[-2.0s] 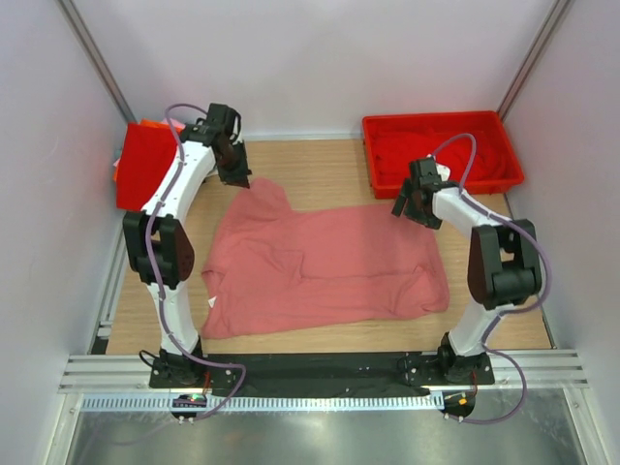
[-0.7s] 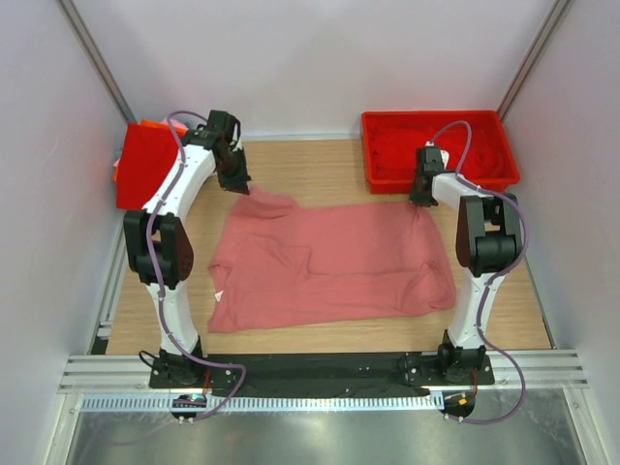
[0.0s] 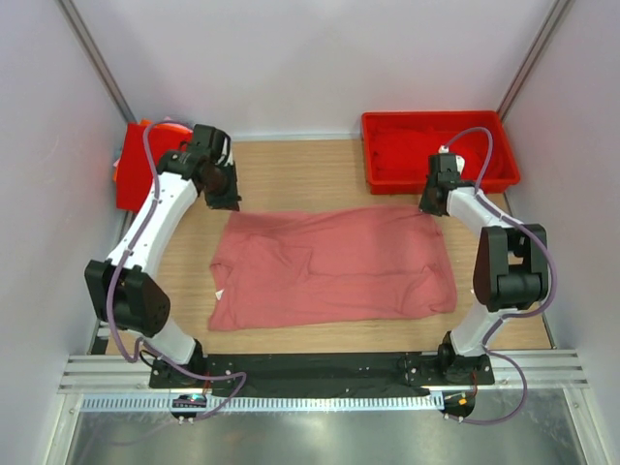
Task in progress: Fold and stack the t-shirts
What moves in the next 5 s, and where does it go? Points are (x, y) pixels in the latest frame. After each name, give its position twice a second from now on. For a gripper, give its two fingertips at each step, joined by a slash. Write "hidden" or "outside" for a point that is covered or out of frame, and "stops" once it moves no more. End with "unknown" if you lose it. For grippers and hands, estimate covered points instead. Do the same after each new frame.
salmon pink t-shirt: (329, 267) (335, 276) (331, 284) (331, 284) (331, 284) (316, 275) (286, 272) (282, 274) (282, 274) (283, 272) (291, 252)
robot's left gripper: (239, 208)/(239, 208) (225, 248)/(225, 248) (220, 265)/(220, 265) (199, 268)/(233, 259) (232, 284)/(248, 277) (260, 251)/(260, 251) (299, 187)/(311, 183) (261, 127)/(291, 117) (214, 242)/(246, 232) (206, 270)/(238, 261) (208, 274)/(240, 267)
robot's right gripper: (430, 210)/(430, 210) (437, 219)/(437, 219) (443, 241)/(443, 241) (436, 237)/(467, 254) (384, 251)/(409, 260) (347, 263)/(372, 267) (271, 337)/(300, 325) (318, 247)/(350, 249) (308, 190)/(331, 193) (318, 197)/(323, 198) (324, 176)/(326, 176)

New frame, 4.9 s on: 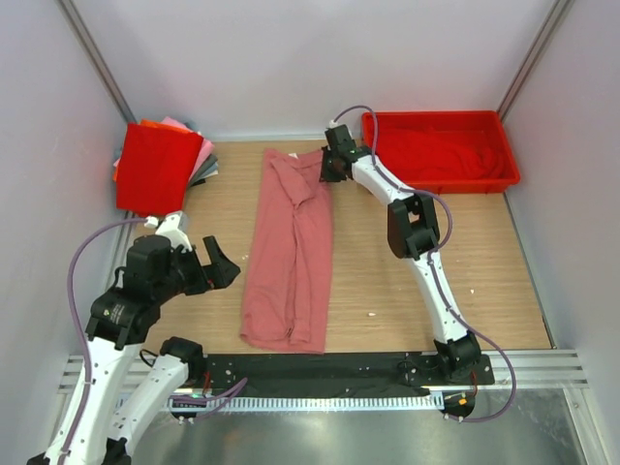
salmon pink t-shirt: (291, 253) (295, 243) (295, 243) (295, 243) (295, 243) (297, 248) (300, 247) (300, 228) (298, 218) (298, 212) (295, 210)
robot's left gripper: (207, 273)/(239, 267) (210, 276)/(242, 268) (229, 305)/(257, 294) (241, 317)/(258, 308) (248, 323)/(258, 317) (259, 327)/(259, 327) (277, 330)/(277, 330) (272, 285)/(272, 285) (267, 246)/(268, 246) (269, 218)/(269, 218) (265, 221)/(266, 220)
robot's right gripper: (322, 180)/(324, 180) (317, 167)/(343, 168) (313, 229)/(340, 226) (322, 322)/(342, 321) (321, 329)/(337, 330) (334, 334)/(334, 334) (350, 333)/(350, 333) (346, 274)/(346, 274) (344, 237)/(344, 237) (335, 204)/(335, 204) (333, 210)/(333, 210)

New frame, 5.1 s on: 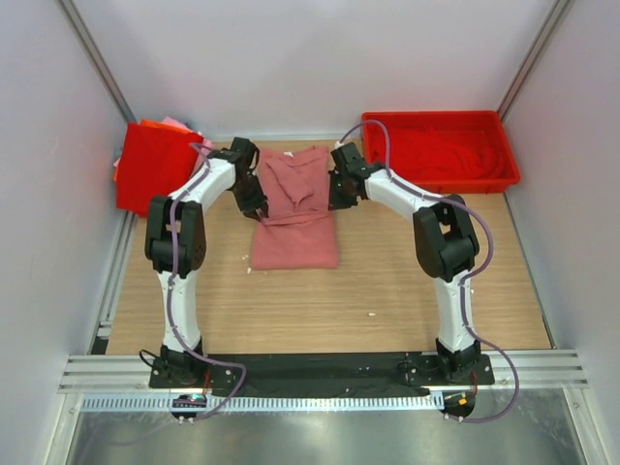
salmon pink t-shirt: (294, 209) (294, 209) (294, 209) (294, 209) (294, 209) (294, 209) (294, 209) (294, 210) (294, 212) (301, 228) (310, 246)
robot's left gripper: (261, 219)/(268, 216) (232, 196)/(254, 184) (264, 229)/(267, 228) (268, 201)/(272, 200) (240, 218)/(257, 213) (238, 272)/(260, 262) (242, 271)/(265, 258) (255, 269)/(266, 263) (265, 265)/(265, 265) (276, 289)/(276, 289) (270, 285)/(270, 285)
robot's right gripper: (331, 207)/(332, 207) (340, 187)/(355, 189) (325, 217)/(325, 217) (321, 196)/(321, 196) (322, 178)/(340, 183) (333, 258)/(354, 262) (328, 259)/(347, 263) (329, 263)/(335, 264) (331, 265)/(331, 265) (351, 291)/(351, 291) (358, 281)/(359, 281)

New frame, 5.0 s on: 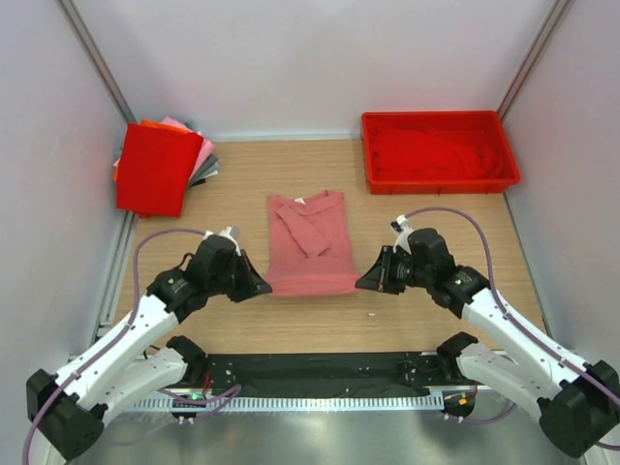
salmon pink t-shirt: (310, 246) (310, 237) (311, 215) (311, 215) (312, 215) (316, 215) (308, 215) (261, 201) (209, 164) (189, 155) (170, 147)
robot's left gripper: (269, 288)/(269, 288) (276, 245)/(276, 245) (268, 178)/(289, 161) (256, 197)/(280, 181) (262, 212)/(283, 198) (289, 203)/(289, 203) (280, 195)/(281, 195) (247, 171)/(248, 171) (210, 138)/(211, 138) (191, 132)/(191, 131) (154, 119)/(155, 118)
robot's right gripper: (359, 284)/(359, 284) (356, 248)/(357, 248) (328, 153)/(349, 161) (343, 185)/(365, 193) (359, 252)/(380, 258) (364, 271)/(385, 276) (365, 268)/(385, 272) (366, 271)/(385, 274) (365, 274)/(383, 277) (363, 276)/(382, 279) (362, 278)/(380, 282)

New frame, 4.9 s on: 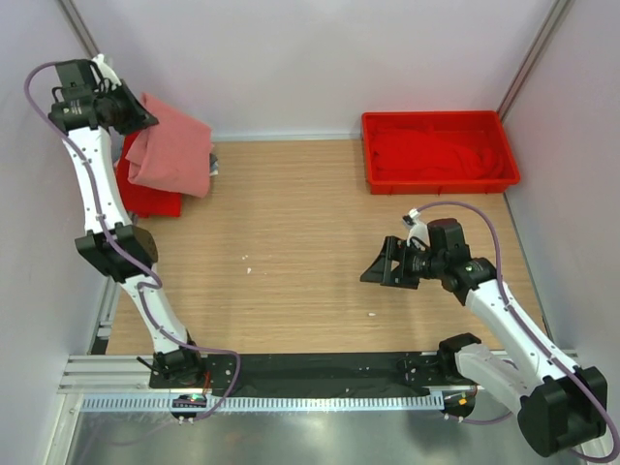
salmon pink t-shirt: (171, 148) (159, 138) (156, 131) (165, 139) (151, 159) (147, 164) (142, 169) stops
robot's left gripper: (156, 120)/(157, 120) (143, 108)/(143, 107) (143, 102)/(143, 102) (146, 109)/(146, 108) (136, 133)/(137, 133) (112, 145)/(115, 143) (92, 167)/(121, 151) (94, 139)/(129, 121) (173, 188)/(210, 177) (186, 245)/(223, 238) (200, 256)/(234, 249)
robot's right gripper: (362, 278)/(380, 281) (360, 280)/(379, 284) (360, 280)/(379, 285) (360, 281)/(379, 285) (359, 282)/(379, 287) (359, 282)/(378, 288) (359, 283)/(378, 288) (359, 282)/(379, 288) (361, 281)/(381, 287) (369, 242)/(391, 250) (384, 245)/(404, 259)

